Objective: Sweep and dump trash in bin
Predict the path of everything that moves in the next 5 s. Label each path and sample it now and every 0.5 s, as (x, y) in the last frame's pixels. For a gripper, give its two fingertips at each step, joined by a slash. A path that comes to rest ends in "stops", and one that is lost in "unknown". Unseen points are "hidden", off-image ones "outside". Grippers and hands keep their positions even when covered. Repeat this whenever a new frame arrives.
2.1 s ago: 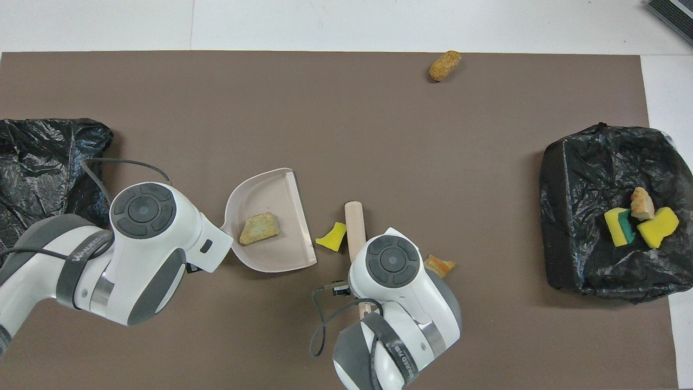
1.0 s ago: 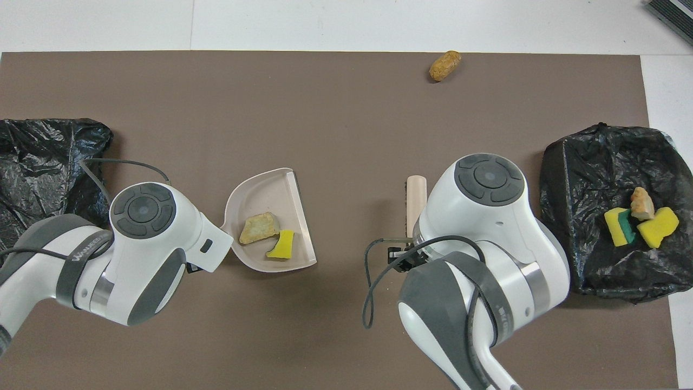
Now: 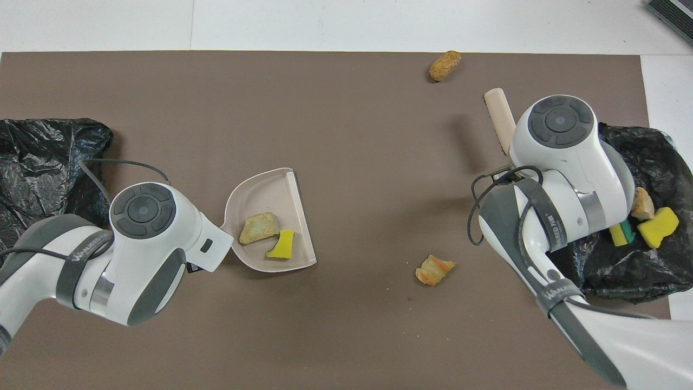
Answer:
beige hand brush: (519, 156) (512, 119) (495, 81) (475, 88) (437, 122) (397, 156) (369, 187) (340, 214) (325, 233) (415, 206) (438, 210)
oblong brown nugget: (445, 66) (445, 66) (445, 66) (438, 70) (400, 102) (359, 137) (330, 166) (304, 197) (283, 224) stops
robot's right gripper: (526, 172)/(514, 176) (518, 116)/(507, 121) (498, 90)/(488, 95) (487, 104)/(477, 110) (454, 138)/(445, 144) (414, 171)/(406, 178) (379, 208)/(372, 216) (330, 254)/(321, 261) (356, 254)/(346, 260) (434, 241)/(421, 243) (443, 262)/(431, 258)

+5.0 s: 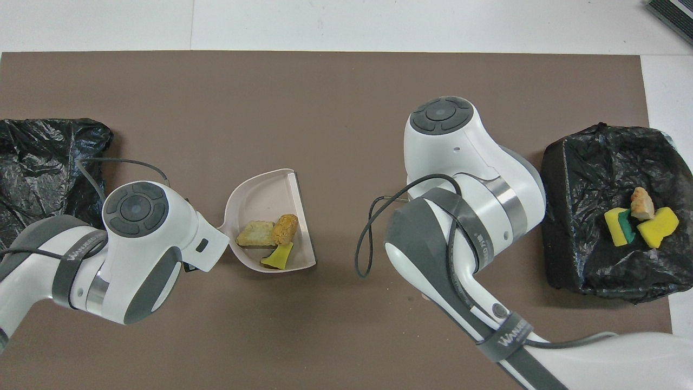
beige hand brush: (439, 209) (439, 254) (438, 290) (415, 279) (400, 262) (400, 258) (412, 269) (389, 261) (348, 264) (305, 277) (295, 283)
golden pastry scrap: hidden hidden (435, 269) (417, 255) (395, 239) (383, 229) (381, 229) (367, 230) (332, 234) (302, 238) hidden
robot's right gripper: (443, 259)/(431, 256) (437, 304)/(425, 298) (428, 318)/(418, 311) (405, 302)/(396, 297) (380, 278)/(370, 273) (413, 285)/(401, 282) (419, 294)/(408, 292) (390, 282)/(379, 280) (352, 284)/(342, 283) (303, 302)/(292, 301) (297, 306)/(284, 305)

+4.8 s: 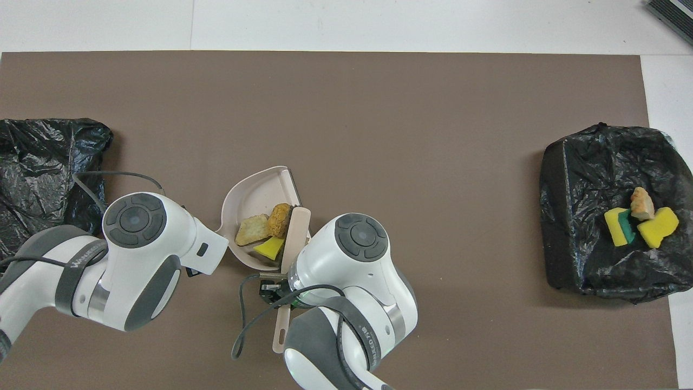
beige dustpan: (256, 221) (254, 216) (241, 195) (183, 166) (82, 162) (3, 175) hidden hidden hidden hidden (5, 154)
beige hand brush: (290, 280) (303, 288) (333, 320) (350, 340) stops
yellow sponge scrap: (270, 247) (270, 240) (260, 214) (208, 180) (102, 173) (14, 186) hidden hidden (4, 196) stops
triangular bread piece: (252, 230) (251, 225) (239, 203) (182, 176) (74, 172) hidden hidden hidden (21, 159) (21, 159) hidden
oblong brown nugget: (279, 220) (278, 213) (261, 185) (199, 149) (87, 139) (1, 153) hidden (35, 145) (36, 144) (37, 144) hidden
golden pastry scrap: hidden (293, 233) (283, 204) (230, 163) (123, 150) (35, 161) hidden (51, 169) (51, 169) (51, 169) hidden
robot's left gripper: (197, 250)/(193, 237) (199, 250)/(193, 239) (198, 244)/(188, 233) (129, 225)/(116, 217) (27, 223)/(9, 216) outside outside outside outside outside outside
robot's right gripper: (291, 303)/(279, 302) (322, 323)/(310, 322) (369, 369)/(356, 370) (361, 373)/(349, 374) (376, 361)/(343, 366) (402, 313)/(357, 316) (459, 259)/(412, 267) (528, 216)/(479, 229) (580, 193)/(527, 205) (594, 193)/(540, 202) (594, 193)/(540, 202)

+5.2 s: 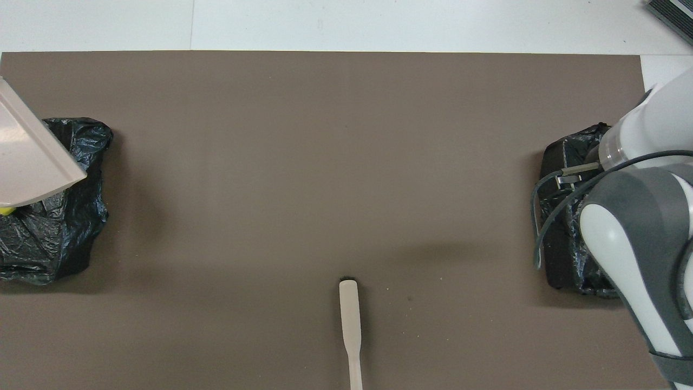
beige dustpan: (5, 154) (82, 132) (175, 131) (266, 138) (325, 156) (349, 170) stops
robot's left gripper: outside (30, 207)/(11, 199) (158, 202)/(139, 197) (268, 202)/(251, 201) (331, 206)/(317, 205) (350, 222)/(337, 221) (361, 216)/(341, 215) (356, 200)/(316, 201) (280, 176)/(235, 182) (180, 178)/(129, 179) (93, 180)/(38, 181)
robot's right gripper: (601, 183)/(546, 191) (649, 160)/(588, 164) (679, 167)/(617, 165) (657, 184)/(596, 180) (661, 187)/(601, 183) stops

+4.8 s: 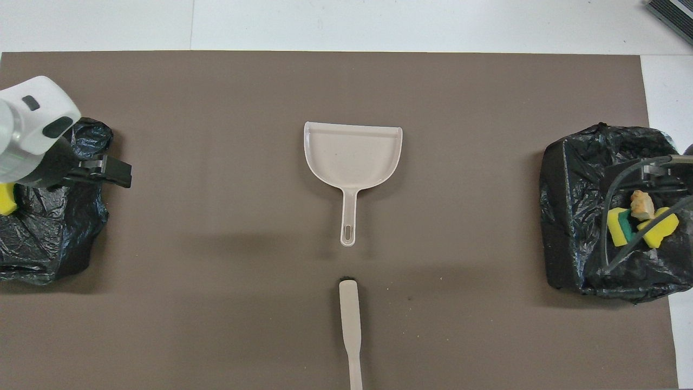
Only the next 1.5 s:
robot's left gripper: (123, 181)/(70, 181) (57, 182)/outside (49, 191)/outside (53, 203)/outside

